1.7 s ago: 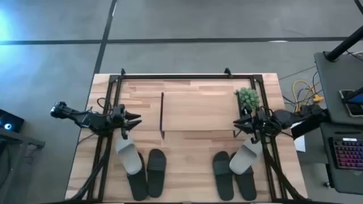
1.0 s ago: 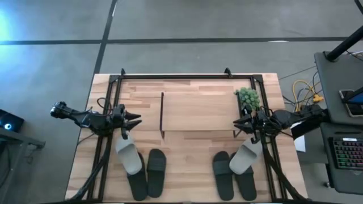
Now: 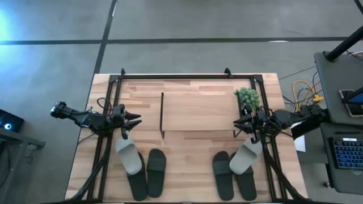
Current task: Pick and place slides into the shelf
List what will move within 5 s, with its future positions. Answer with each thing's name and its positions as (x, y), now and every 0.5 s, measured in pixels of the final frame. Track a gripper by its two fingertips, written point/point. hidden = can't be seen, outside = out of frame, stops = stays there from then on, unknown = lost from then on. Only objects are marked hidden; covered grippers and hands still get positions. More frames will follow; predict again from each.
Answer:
robot's right gripper: (233, 125)/(233, 123) (237, 122)/(236, 120) (249, 124)/(247, 122) (229, 115)/(229, 113) (234, 145)/(235, 143) (248, 168)/(249, 166) (245, 183)/(248, 182) (251, 169)/(257, 166) (254, 157)/(262, 156) (256, 153)/(262, 152) (257, 150)/(258, 150)

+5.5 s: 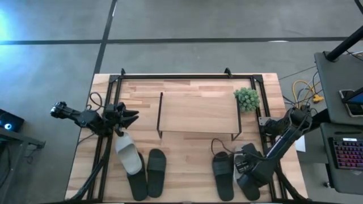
light grey slide: (243, 163) (233, 183) (211, 144) (211, 125) (212, 117) (211, 115) stops
robot's right gripper: (253, 156)/(254, 156) (236, 167)/(236, 167) (216, 128)/(216, 128) (218, 106)/(218, 106) (221, 106)/(221, 106) (219, 106)/(222, 105) (215, 108)/(222, 106) (216, 122)/(221, 119) (229, 139)/(229, 139) (223, 141)/(223, 141) (219, 138)/(219, 138)

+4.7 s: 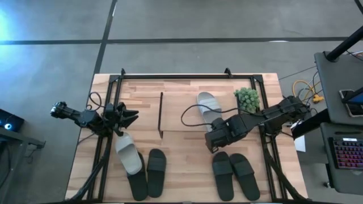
robot's left gripper: (139, 113)/(139, 117) (139, 113)/(139, 117) (139, 113)/(139, 117) (139, 113)/(139, 117) (139, 113)/(139, 117) (133, 102)/(133, 105) (135, 98)/(136, 102) (129, 121)/(130, 125) (126, 138)/(129, 144) (124, 143)/(128, 149) (122, 140)/(126, 145)
robot's right gripper: (221, 141)/(221, 141) (215, 138)/(215, 138) (211, 139)/(211, 139) (226, 136)/(226, 136) (220, 132)/(220, 132) (221, 127)/(221, 127) (218, 115)/(223, 111) (221, 113)/(229, 108) (226, 104)/(234, 97) (231, 94)/(240, 88) (231, 95)/(239, 88)

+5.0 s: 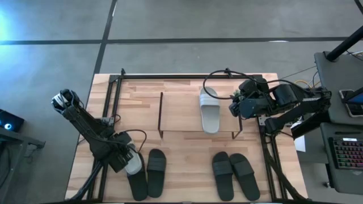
light grey slide: (128, 154) (129, 149) (133, 141) (153, 114) (184, 107) (188, 109) (190, 111) stops
robot's left gripper: (122, 140)/(126, 145) (123, 138)/(123, 139) (129, 133)/(129, 133) (156, 94)/(156, 94) (188, 94)/(188, 94) (187, 96)/(187, 96) (188, 95)/(189, 100) (188, 98)/(189, 104) (189, 103)/(190, 110) (183, 99)/(185, 106) (157, 120)/(157, 127)
robot's right gripper: (231, 95)/(239, 88) (231, 95)/(239, 89) (231, 95)/(239, 89) (231, 93)/(239, 88) (232, 93)/(240, 88) (232, 94)/(240, 90) (232, 93)/(241, 89) (233, 93)/(241, 89) (233, 93)/(241, 89) (233, 94)/(242, 89) (232, 125)/(238, 118)

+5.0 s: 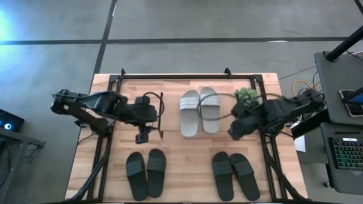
black slide: (245, 177) (245, 177) (245, 177) (245, 177) (245, 177) (245, 177) (245, 177) (243, 176) (237, 174) (226, 167) (225, 163)
black slide: (223, 176) (223, 176) (223, 176) (223, 176) (223, 176) (223, 176) (223, 176) (223, 176) (218, 174) (205, 169) (205, 169)
robot's left gripper: (157, 120)/(157, 127) (171, 139)/(170, 145) (182, 149)/(182, 149) (189, 140)/(189, 140) (189, 136)/(189, 137) (168, 123)/(168, 123) (153, 118)/(154, 123) (154, 120)/(155, 126) stops
robot's right gripper: (232, 125)/(238, 118) (218, 138)/(224, 131) (217, 136)/(222, 132) (218, 135)/(221, 132) (218, 135)/(221, 133) (233, 170)/(235, 168) (251, 184)/(255, 176) (245, 178)/(248, 170) (233, 167)/(233, 166) (218, 156)/(218, 155) (219, 151)/(220, 150)

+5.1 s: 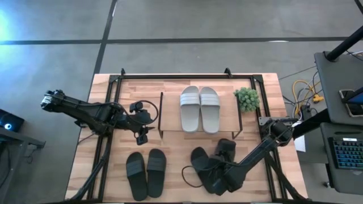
black slide: (225, 162) (219, 159) (218, 159) (217, 158) (215, 152) (212, 143) (210, 139) (210, 139) (210, 132) (211, 129) (211, 126)
robot's right gripper: (219, 150)/(219, 150) (220, 154)/(222, 148) (227, 180)/(231, 176) (231, 185)/(231, 185) (221, 168)/(221, 168) (222, 165)/(222, 165) (221, 162)/(225, 160) (215, 147)/(220, 143) (210, 141)/(214, 138) (209, 136)/(211, 134) (212, 135)/(212, 135)

